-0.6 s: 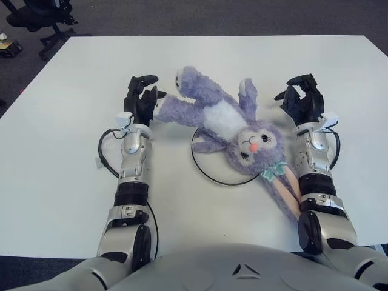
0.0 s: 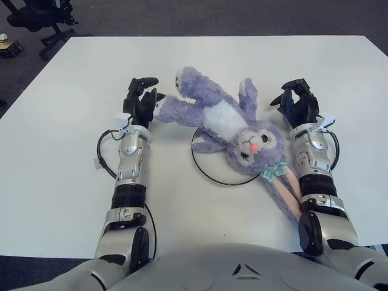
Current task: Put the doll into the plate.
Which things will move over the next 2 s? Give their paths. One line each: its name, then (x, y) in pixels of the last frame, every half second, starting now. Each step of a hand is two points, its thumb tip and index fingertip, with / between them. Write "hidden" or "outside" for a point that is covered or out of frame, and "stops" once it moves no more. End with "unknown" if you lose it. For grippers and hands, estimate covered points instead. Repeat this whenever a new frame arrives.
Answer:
left robot hand: (166, 96)/(158, 81) (162, 98)/(158, 85) (159, 103)/(160, 89) stops
right robot hand: (270, 105)/(281, 88) (267, 110)/(277, 91) (268, 112)/(277, 92) (268, 113)/(276, 93) (269, 115)/(274, 94)

